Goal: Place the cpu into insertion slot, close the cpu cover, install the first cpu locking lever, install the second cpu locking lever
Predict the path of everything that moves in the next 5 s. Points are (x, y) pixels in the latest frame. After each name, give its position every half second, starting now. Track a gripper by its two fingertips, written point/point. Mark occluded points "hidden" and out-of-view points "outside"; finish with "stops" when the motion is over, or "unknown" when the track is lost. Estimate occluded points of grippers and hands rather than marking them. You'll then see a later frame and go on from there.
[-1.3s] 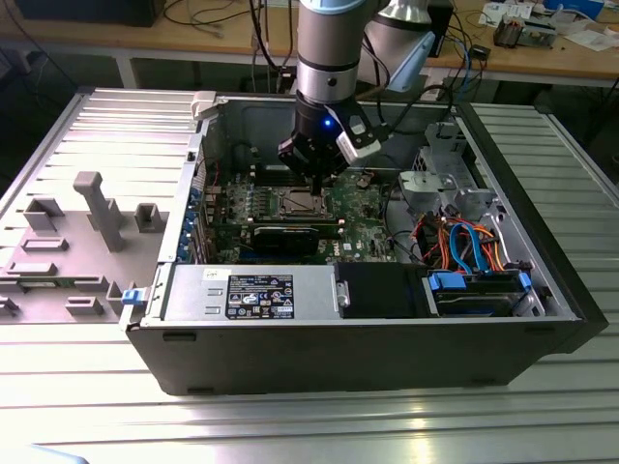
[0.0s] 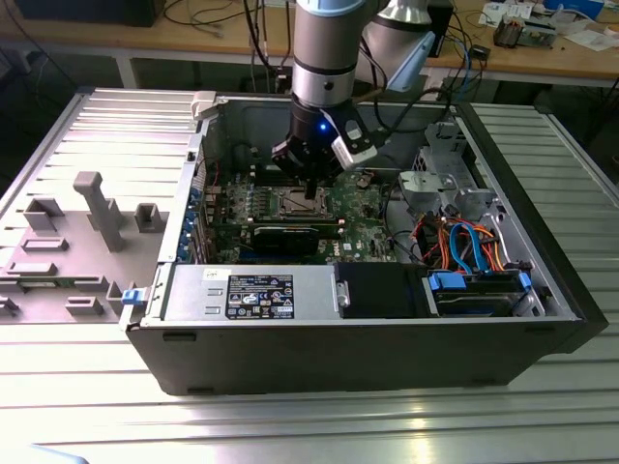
metal CPU locking lever: (318, 203) (318, 204) (317, 204) (317, 205) (316, 205) (316, 206) (314, 206) (312, 207) (309, 209) (306, 210) (303, 211)
gripper: (310, 196)/(309, 196) (309, 200)/(308, 200) (309, 200)/(308, 200) (309, 200)/(308, 200) (309, 200)/(308, 200) (309, 203)/(308, 203) (306, 202)/(305, 202) (301, 204)/(301, 204) (298, 207)/(298, 207) (290, 211)/(290, 211) (287, 213)/(287, 213)

